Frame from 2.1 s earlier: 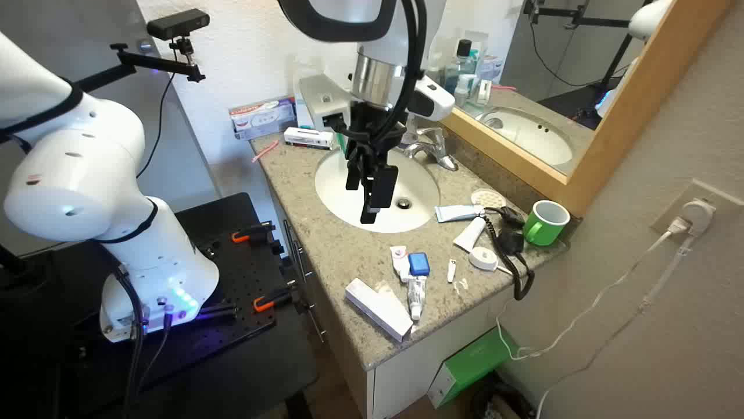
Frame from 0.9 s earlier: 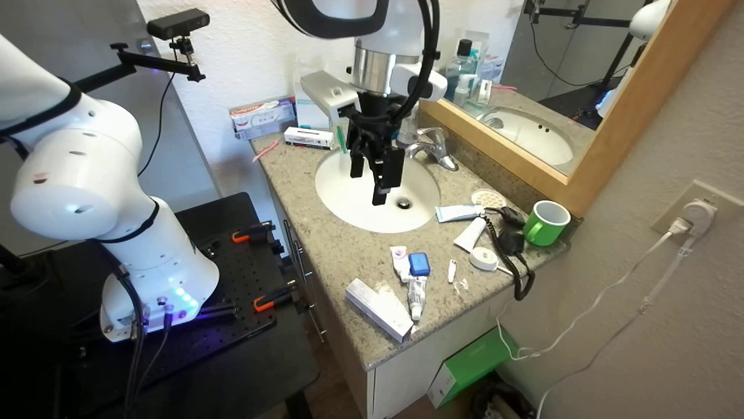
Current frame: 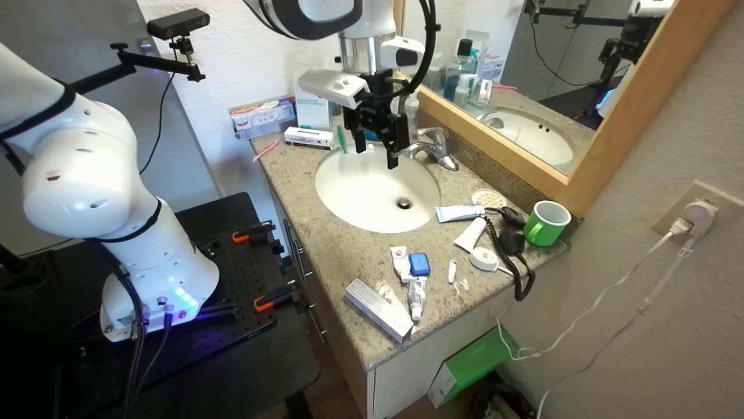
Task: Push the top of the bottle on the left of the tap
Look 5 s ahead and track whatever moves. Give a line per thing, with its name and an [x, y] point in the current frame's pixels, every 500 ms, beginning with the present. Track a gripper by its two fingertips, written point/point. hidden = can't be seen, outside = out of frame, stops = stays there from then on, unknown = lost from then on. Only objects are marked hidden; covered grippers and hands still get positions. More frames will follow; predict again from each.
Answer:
gripper: [393, 165]/[363, 152] [393, 164]/[363, 151] [392, 141]/[361, 131] [392, 118]/[360, 112] [393, 98]/[361, 93] [394, 85]/[361, 81] [394, 86]/[361, 82] [390, 87]/[360, 82] [388, 80]/[376, 78] [388, 72]/[387, 72] [402, 64]/[401, 64]

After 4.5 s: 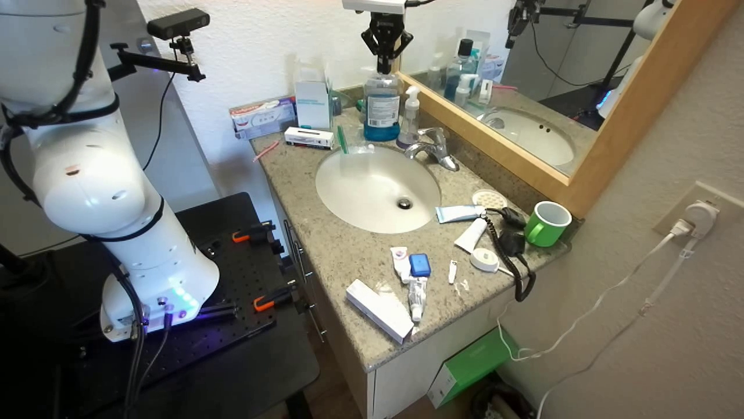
gripper: [387, 73]/[387, 73] [401, 65]/[400, 64] [405, 63]/[404, 63] [405, 70]/[404, 70] [406, 75]/[405, 75] [409, 77]/[409, 77] [414, 80]/[413, 80] [414, 84]/[414, 83] stops

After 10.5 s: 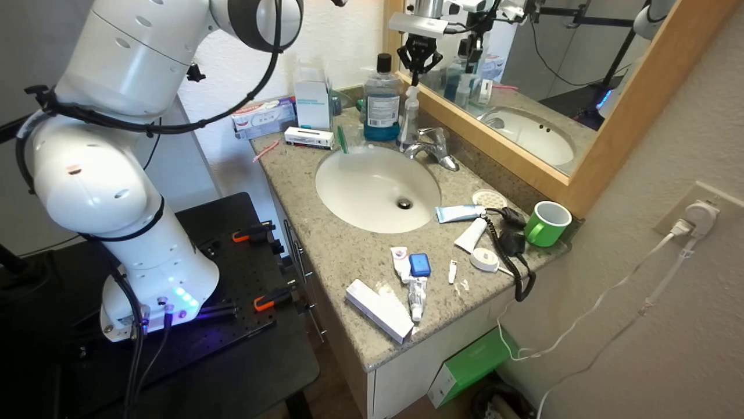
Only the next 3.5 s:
gripper: [415, 85]/[414, 85] [412, 79]/[411, 79] [399, 71]/[399, 71] [384, 82]/[384, 82] [370, 93]/[369, 93] [368, 94]/[364, 94] [368, 95]/[364, 94] [409, 108]/[384, 106]

